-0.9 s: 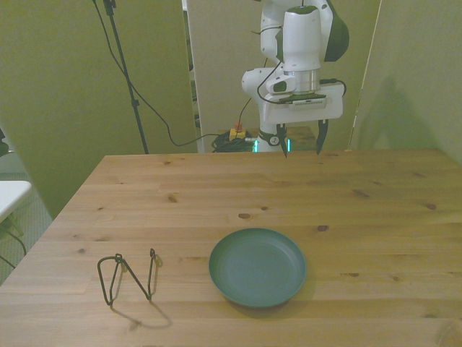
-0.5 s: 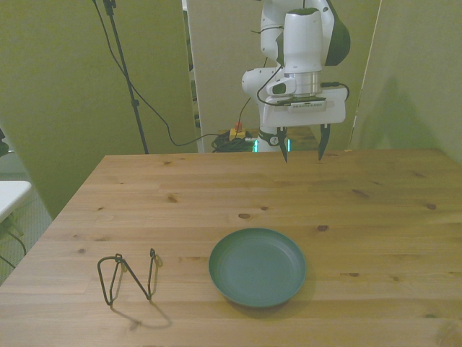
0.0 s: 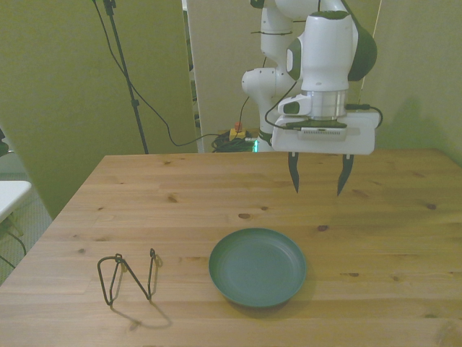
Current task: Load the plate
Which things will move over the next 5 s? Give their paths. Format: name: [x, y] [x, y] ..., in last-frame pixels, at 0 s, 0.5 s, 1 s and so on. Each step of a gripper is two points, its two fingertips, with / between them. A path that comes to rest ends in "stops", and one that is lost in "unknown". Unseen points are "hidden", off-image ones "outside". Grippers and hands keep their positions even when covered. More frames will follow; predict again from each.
green plate: [258, 267] [258, 267] [258, 267] [258, 267] [258, 267] [258, 267] [257, 267] [254, 261] [250, 235] [245, 209] [229, 190]
robot gripper: [297, 193]/[338, 196] [307, 226]/[354, 236] [297, 249]/[344, 262] [279, 266]/[323, 288] [278, 273]/[320, 296] [282, 278]/[310, 294] [288, 282]/[302, 291] [293, 278]/[297, 280] [290, 240]/[294, 242] [286, 201]/[291, 205] [268, 174]/[273, 178]

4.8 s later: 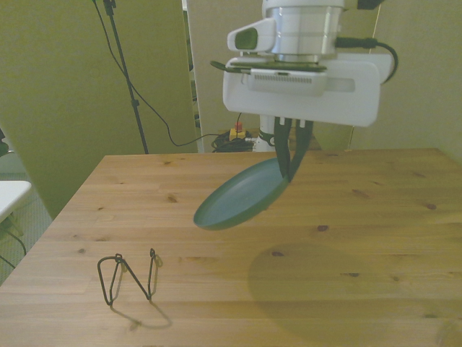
green plate: [243, 194] [208, 185] [189, 177] [182, 170] [155, 171] [108, 187] [100, 202] [94, 216] [95, 233] [98, 241] [90, 242]
robot gripper: [284, 179]/[289, 182] [244, 167]/[249, 172] [219, 156]/[225, 161] [206, 144]/[211, 148] [174, 143]/[178, 147] [125, 159]/[127, 163] [120, 174]/[122, 179] [113, 190]/[115, 195] [115, 212]/[118, 217] [118, 221]/[122, 226] [113, 221]/[116, 226]

